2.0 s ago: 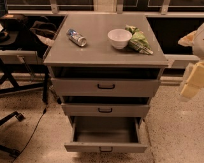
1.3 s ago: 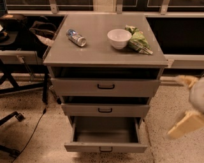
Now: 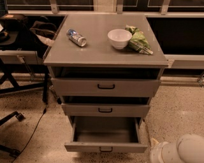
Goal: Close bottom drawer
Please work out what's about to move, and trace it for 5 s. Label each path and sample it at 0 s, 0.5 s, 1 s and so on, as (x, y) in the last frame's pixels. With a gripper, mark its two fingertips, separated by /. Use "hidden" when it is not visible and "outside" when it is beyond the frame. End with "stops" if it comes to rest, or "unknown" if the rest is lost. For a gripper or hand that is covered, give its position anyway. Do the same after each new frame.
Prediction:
robot gripper with yellow fingers: (152, 138)/(150, 162) (152, 139)/(148, 162) (150, 141)/(139, 162) (148, 140)/(128, 162) (145, 140)/(124, 162) (141, 143)/(126, 159) (134, 146)/(129, 153) (130, 146)/(130, 148) (129, 147)/(130, 149) (130, 149)/(131, 151) (131, 150)/(131, 152)

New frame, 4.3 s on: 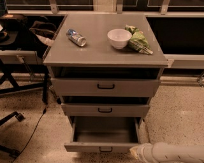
grey drawer with black handle: (106, 136) (106, 136) (106, 136) (106, 136) (106, 136) (106, 136) (106, 136) (106, 136) (106, 135) (106, 133) (106, 131)
robot gripper with yellow fingers: (130, 149)/(130, 151) (130, 150)/(131, 152) (131, 151)/(132, 152) (130, 152)/(131, 153) (129, 151)/(130, 152) (128, 151)/(129, 153) (127, 153)/(127, 155) (127, 153)/(127, 155) (125, 152)/(126, 154) (125, 149)/(125, 151) (124, 147)/(125, 149)

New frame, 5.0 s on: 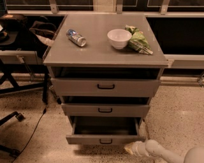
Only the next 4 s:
grey drawer with black handle: (106, 131) (106, 127) (106, 126) (106, 126) (106, 124) (106, 124) (106, 124) (106, 123) (106, 122)
robot gripper with yellow fingers: (124, 147)/(125, 149) (123, 141)/(124, 143) (122, 141)/(123, 143) (122, 136)/(123, 138) (122, 131)/(122, 133) (122, 131)/(122, 133) (122, 131)/(122, 133) (123, 128)/(119, 135) (127, 126)/(116, 142)

